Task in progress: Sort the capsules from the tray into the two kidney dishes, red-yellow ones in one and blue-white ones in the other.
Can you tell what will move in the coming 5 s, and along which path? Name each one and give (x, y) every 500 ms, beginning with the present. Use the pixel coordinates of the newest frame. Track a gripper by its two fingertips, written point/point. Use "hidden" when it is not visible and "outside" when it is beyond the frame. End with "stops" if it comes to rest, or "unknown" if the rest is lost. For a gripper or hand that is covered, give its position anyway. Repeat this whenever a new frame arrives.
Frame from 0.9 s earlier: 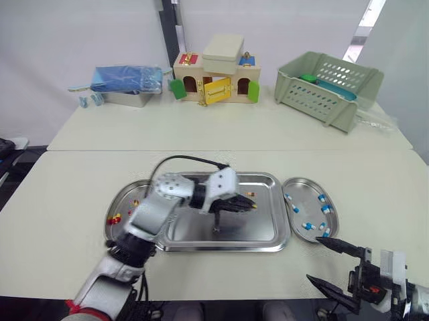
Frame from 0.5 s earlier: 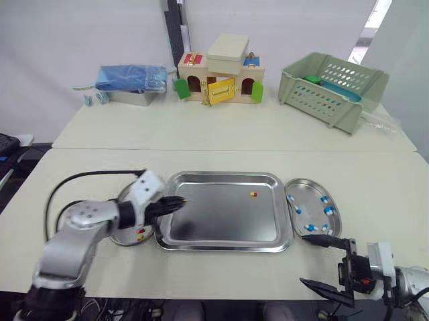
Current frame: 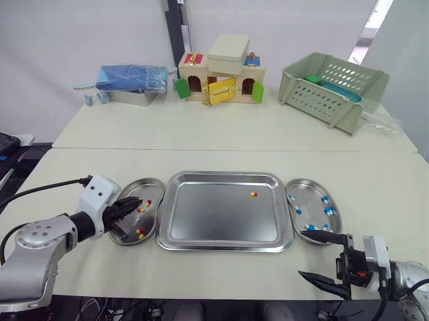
red-yellow capsule: (140, 201) (139, 201) (138, 201) (137, 202) (136, 202) (137, 202) (138, 201) (136, 202) stops
left gripper: (141, 198)/(143, 201) (132, 194)/(147, 205) (126, 192)/(148, 211) (131, 204)/(150, 231) (146, 230)/(164, 273) (149, 245)/(169, 291) (140, 244)/(165, 285) (97, 211)/(123, 243) (52, 201)/(79, 226) (64, 198)/(88, 224) (90, 183)/(109, 212)
right gripper: (300, 232)/(298, 271) (302, 230)/(299, 267) (324, 217)/(319, 251) (344, 192)/(340, 222) (323, 175)/(323, 205) (291, 171)/(290, 199) (261, 177)/(260, 204) (290, 189)/(294, 220) (332, 169)/(334, 198) (344, 171)/(346, 201) (349, 191)/(355, 226)

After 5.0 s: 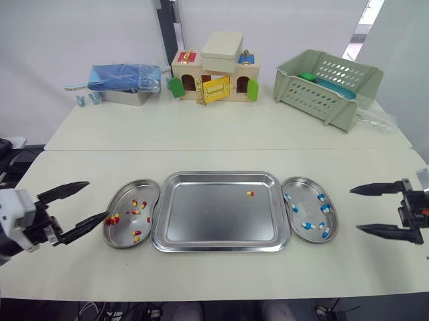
red-yellow capsule: (250, 193) (253, 194) (251, 193) (252, 193) (252, 193) hidden hidden hidden hidden (120, 207) (119, 209)
left gripper: (90, 183)/(109, 212) (167, 179)/(175, 211) (230, 179)/(233, 208) (242, 183)/(245, 205) (254, 187)/(256, 203) (256, 192)/(257, 196) (236, 190)/(237, 193) (170, 186)/(171, 188) (139, 192)/(141, 194) (127, 191)/(142, 199) (125, 188)/(147, 202)
right gripper: (349, 191)/(355, 226) (336, 210)/(339, 249) (333, 227)/(324, 261) (330, 231)/(318, 263) (326, 234)/(311, 265) (322, 236)/(308, 267) (311, 239)/(304, 277) (294, 238)/(297, 281) (291, 235)/(293, 276) (291, 236)/(292, 277) (293, 233)/(294, 274)

